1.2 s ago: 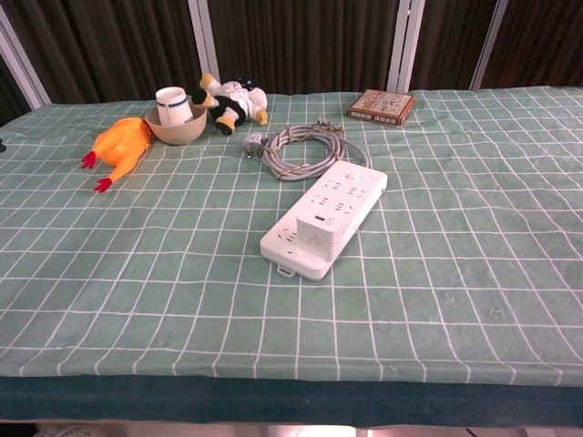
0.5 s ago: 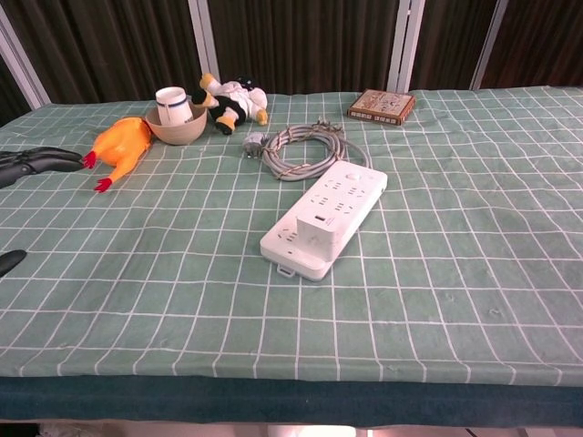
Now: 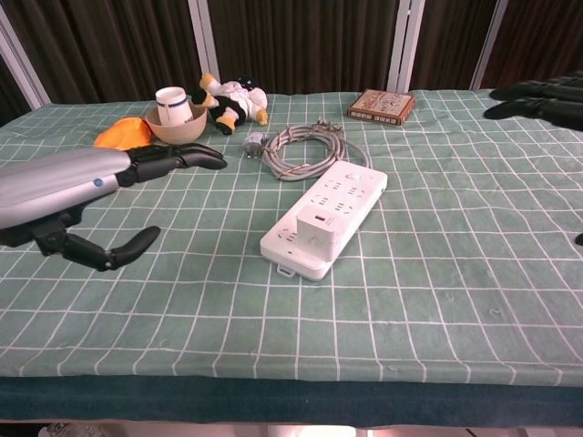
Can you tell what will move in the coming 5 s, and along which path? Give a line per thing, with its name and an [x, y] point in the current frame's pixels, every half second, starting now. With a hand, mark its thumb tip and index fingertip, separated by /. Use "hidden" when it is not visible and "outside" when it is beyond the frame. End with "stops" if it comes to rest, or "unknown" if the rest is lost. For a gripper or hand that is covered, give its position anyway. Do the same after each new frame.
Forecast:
white USB charger: [320, 232] [320, 232] [320, 232] [320, 232] [322, 232] [325, 232] [325, 233] [327, 234] [329, 235] stops
left robot hand: [159, 229]/[227, 165] [232, 233]/[295, 188] [247, 240]/[300, 204] [245, 251]/[294, 218] [251, 256]/[299, 224] [251, 259]/[302, 226] [251, 261]/[303, 228] [252, 263]/[304, 229] stops
right robot hand: [575, 240]/[484, 115] [464, 258]/[352, 160] [424, 260]/[316, 179] [415, 269]/[308, 192] [398, 272]/[294, 200] [375, 269]/[276, 200] [361, 269]/[277, 209] [359, 269]/[284, 216] [359, 268]/[292, 219] [355, 265]/[296, 220] [350, 263]/[295, 220]

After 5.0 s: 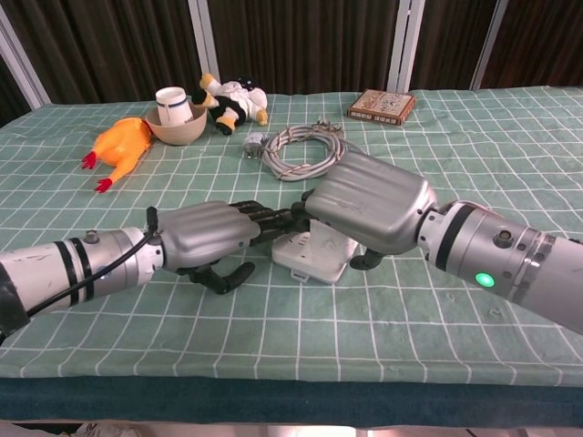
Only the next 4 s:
white USB charger: [332, 235] [331, 236] [333, 236] [337, 233] [344, 230] [375, 196] [476, 196] [494, 223] [487, 256]
left robot hand: [254, 264]/[309, 228] [253, 264]/[309, 228] [254, 265]/[310, 229] [256, 266]/[313, 231] [257, 266]/[315, 232] [256, 267]/[312, 237] [255, 236]/[311, 199] [239, 228]/[294, 178] [220, 228]/[273, 164]
right robot hand: [350, 263]/[295, 220] [348, 265]/[296, 221] [348, 264]/[299, 222] [352, 261]/[305, 221] [356, 258]/[315, 218] [386, 227]/[346, 185] [496, 220]/[442, 188] [537, 238]/[456, 190] [557, 259]/[445, 189]

